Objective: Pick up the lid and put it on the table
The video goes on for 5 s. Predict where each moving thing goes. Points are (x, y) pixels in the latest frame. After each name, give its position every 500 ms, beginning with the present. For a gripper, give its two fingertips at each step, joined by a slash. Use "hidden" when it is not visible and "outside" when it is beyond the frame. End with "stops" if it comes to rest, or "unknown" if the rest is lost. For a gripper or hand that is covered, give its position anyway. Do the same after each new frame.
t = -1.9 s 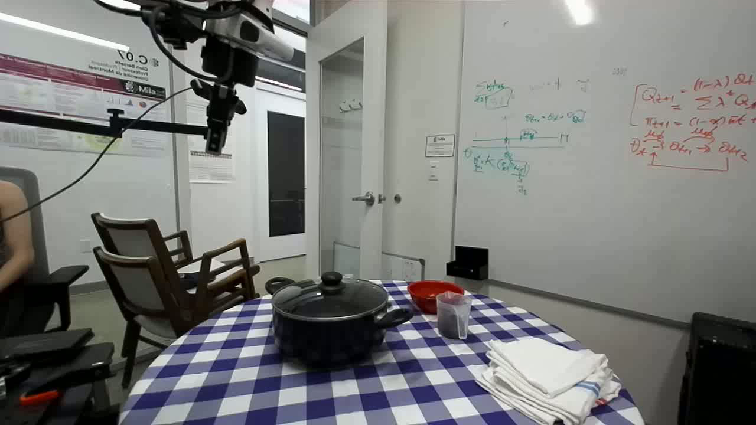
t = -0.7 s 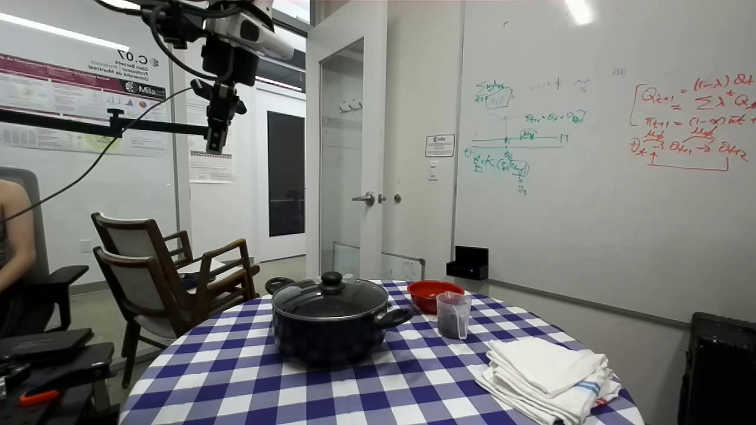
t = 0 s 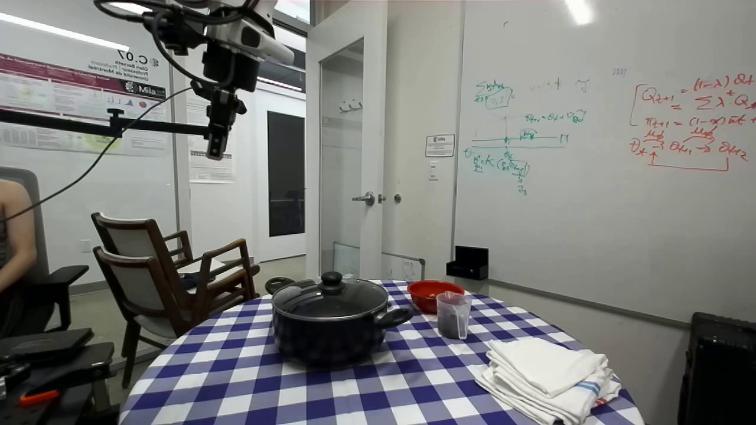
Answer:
gripper: (215, 160)/(220, 153) (256, 207)/(253, 197) (288, 240)/(276, 230) (299, 251)/(283, 244) (321, 249)/(305, 242) (345, 248)/(329, 243) (350, 269)/(334, 263) (343, 279)/(328, 273) (337, 280)/(324, 273) (338, 281)/(327, 274) (335, 285)/(329, 280)

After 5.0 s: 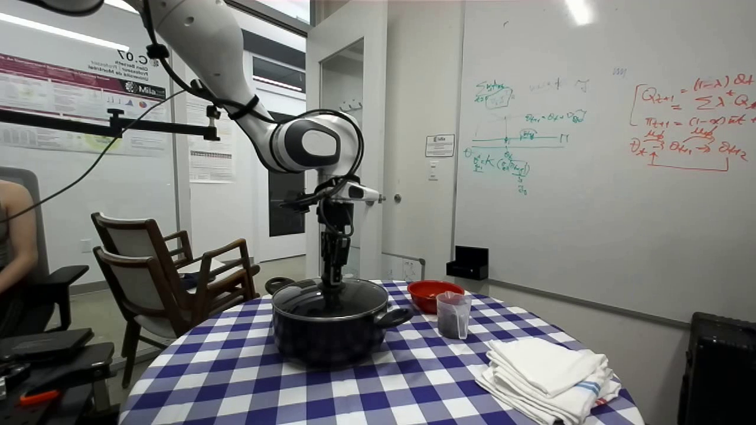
glass lid with black knob: (330, 297) (318, 289) (306, 277) (307, 241) (339, 240) (371, 262) (402, 297) (411, 348) (400, 396) (385, 420) (387, 424)
gripper: (335, 285)/(329, 280) (335, 284)/(329, 280) (311, 262)/(303, 257) (312, 225)/(306, 221) (344, 219)/(341, 214) (368, 235)/(370, 229) (395, 275)/(403, 263) (400, 327)/(414, 311) (389, 378)/(406, 359) (373, 414)/(393, 393) outside/(395, 420)

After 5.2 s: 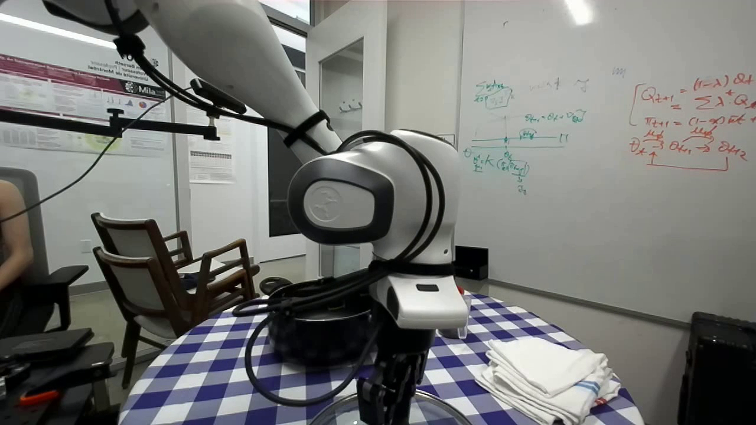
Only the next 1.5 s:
gripper: outside outside/(401, 424) (371, 410)/(400, 372) (334, 298)/(347, 274)

